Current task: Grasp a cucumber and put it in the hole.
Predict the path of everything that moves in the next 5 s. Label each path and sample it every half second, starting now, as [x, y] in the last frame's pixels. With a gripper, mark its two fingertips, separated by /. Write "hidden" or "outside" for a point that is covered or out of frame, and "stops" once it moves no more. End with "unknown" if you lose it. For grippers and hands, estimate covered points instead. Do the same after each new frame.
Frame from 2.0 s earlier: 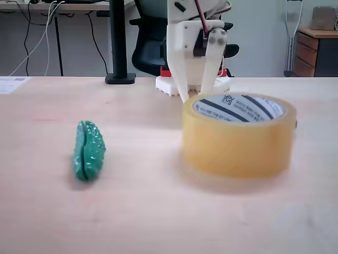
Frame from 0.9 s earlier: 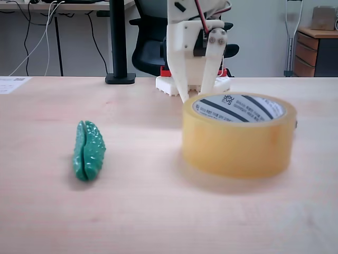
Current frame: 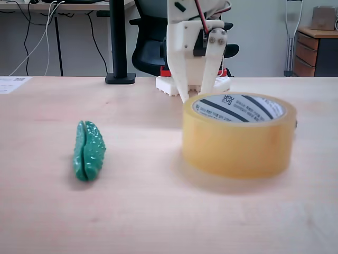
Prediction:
white robot gripper: [186, 105]/[199, 105] [186, 105]/[199, 105] [186, 105]/[199, 105] [186, 105]/[199, 105] [184, 104]/[195, 104] [163, 95]/[178, 98] [115, 68]/[161, 83] [71, 54]/[147, 78] [50, 94]/[147, 109] [45, 137]/[147, 136] [45, 157]/[155, 149]

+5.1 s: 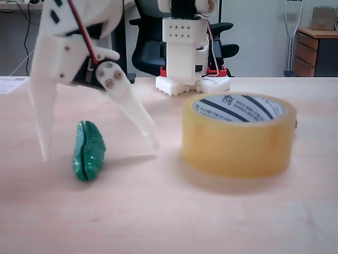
green toy cucumber: [89, 151] [89, 151] [87, 147] [84, 133] [83, 61] [130, 3] hidden [251, 5] [256, 55] [242, 116] [231, 132]
white robot gripper: [45, 161]/[157, 151] [69, 161]/[151, 157] [70, 158]/[105, 160] [72, 151]/[96, 156] [69, 83]/[94, 89] [114, 25]/[135, 30] outside [240, 29]/[262, 26] [241, 61]/[273, 59] [228, 63]/[293, 54] [221, 44]/[327, 11]

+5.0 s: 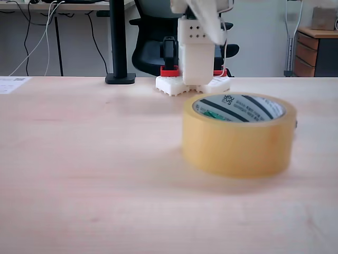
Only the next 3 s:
white robot gripper: [221, 44]/[327, 11] [179, 43]/[281, 27] [181, 67]/[249, 57] [183, 92]/[216, 88] [184, 106]/[196, 106] stops

